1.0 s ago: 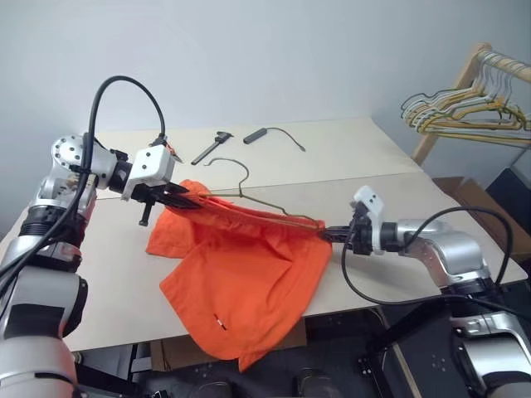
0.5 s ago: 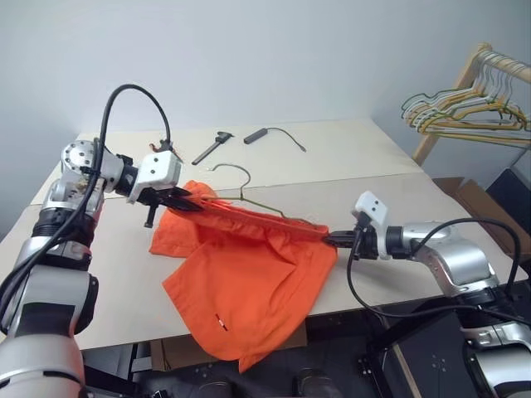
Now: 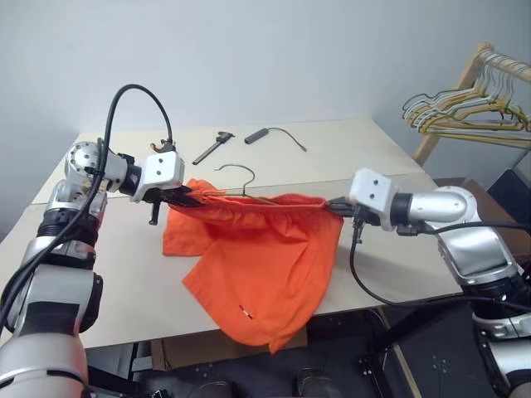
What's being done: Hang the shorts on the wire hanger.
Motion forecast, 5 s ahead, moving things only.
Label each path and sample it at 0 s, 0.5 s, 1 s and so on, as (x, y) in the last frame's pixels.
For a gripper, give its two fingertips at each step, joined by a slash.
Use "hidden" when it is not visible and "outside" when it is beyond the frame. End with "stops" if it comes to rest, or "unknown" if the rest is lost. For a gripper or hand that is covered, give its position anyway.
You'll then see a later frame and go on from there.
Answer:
orange shorts: (255, 259) (253, 255) (254, 255) (255, 257) (256, 258) (272, 250) (308, 240) (370, 229) (431, 217) (452, 206) (453, 212)
wire hanger: (248, 201) (251, 199) (253, 199) (256, 199) (257, 199) (281, 185) (303, 176) hidden hidden hidden hidden
left gripper: (203, 200)/(204, 205) (207, 196)/(208, 201) (210, 195)/(210, 201) (212, 197)/(212, 203) (212, 197)/(212, 204) (201, 154)/(211, 183) (197, 131)/(213, 169) (199, 121)/(217, 159) (201, 112)/(222, 149) (213, 122)/(234, 152) (218, 132)/(239, 162)
right gripper: (324, 205)/(325, 209) (306, 200)/(307, 205) (296, 203)/(298, 210) (294, 208)/(294, 214) (292, 213)/(290, 218) (315, 208)/(315, 213) (334, 206)/(334, 210) outside outside outside outside

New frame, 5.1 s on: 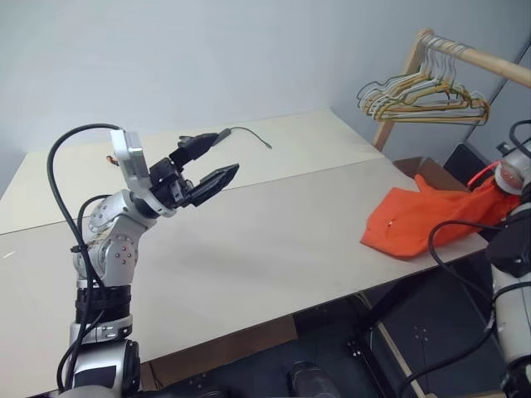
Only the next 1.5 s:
left gripper: (219, 134)/(240, 164) (222, 134)/(241, 167) (225, 137)/(241, 174) (219, 145)/(237, 178)

